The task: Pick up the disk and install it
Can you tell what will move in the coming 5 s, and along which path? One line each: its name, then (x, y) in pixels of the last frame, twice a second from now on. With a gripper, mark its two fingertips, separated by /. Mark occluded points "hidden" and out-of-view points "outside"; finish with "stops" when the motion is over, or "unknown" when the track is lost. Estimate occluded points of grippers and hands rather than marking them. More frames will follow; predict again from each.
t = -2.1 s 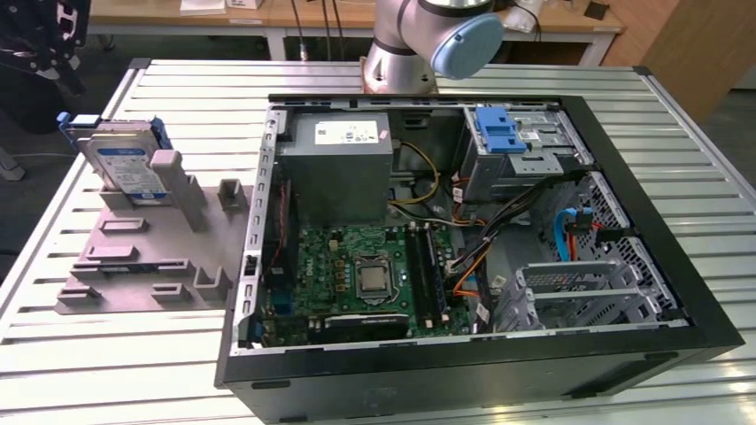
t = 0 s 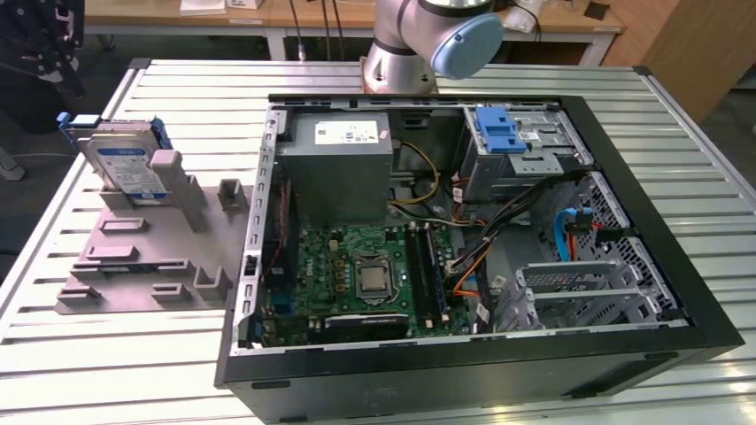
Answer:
gripper: (79, 96)/(78, 96) (79, 96)/(78, 96) (76, 97)/(76, 97) (74, 99)/(74, 99) (81, 98)/(73, 107) (86, 98)/(73, 115) (84, 101)/(70, 121) (89, 103)/(71, 127) (93, 106)/(76, 130) stops

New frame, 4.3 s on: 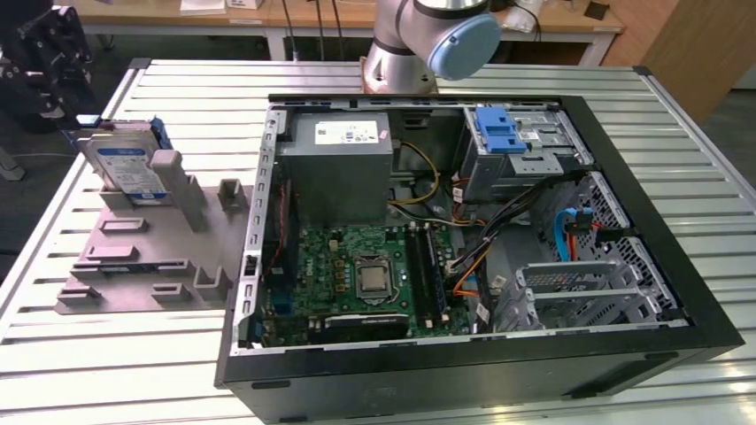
gripper: (93, 106)/(76, 130) (94, 109)/(77, 133) (96, 111)/(79, 135) (99, 116)/(83, 140) (101, 121)/(85, 145) (103, 123)/(87, 146) (105, 127)/(90, 151) (107, 130)/(92, 154) stops

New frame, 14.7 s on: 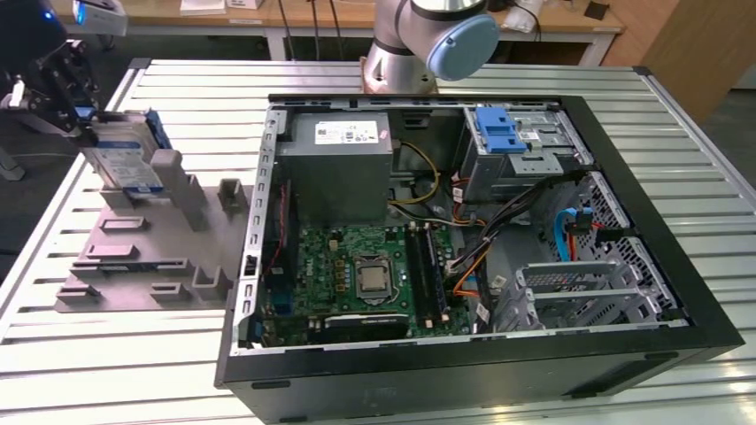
hard disk in blue caddy: (119, 152) (118, 150) (117, 149) (116, 147) (116, 146) (115, 145) (115, 143) (113, 141) (112, 140) (111, 136) (109, 133)
gripper: (100, 133)/(91, 147) (99, 130)/(90, 145) (97, 129)/(88, 143) (96, 126)/(87, 141) (95, 125)/(86, 139) (94, 124)/(85, 138) (93, 122)/(84, 137) (92, 120)/(83, 135) (90, 118)/(81, 132) (88, 115)/(79, 129) (86, 111)/(76, 126)

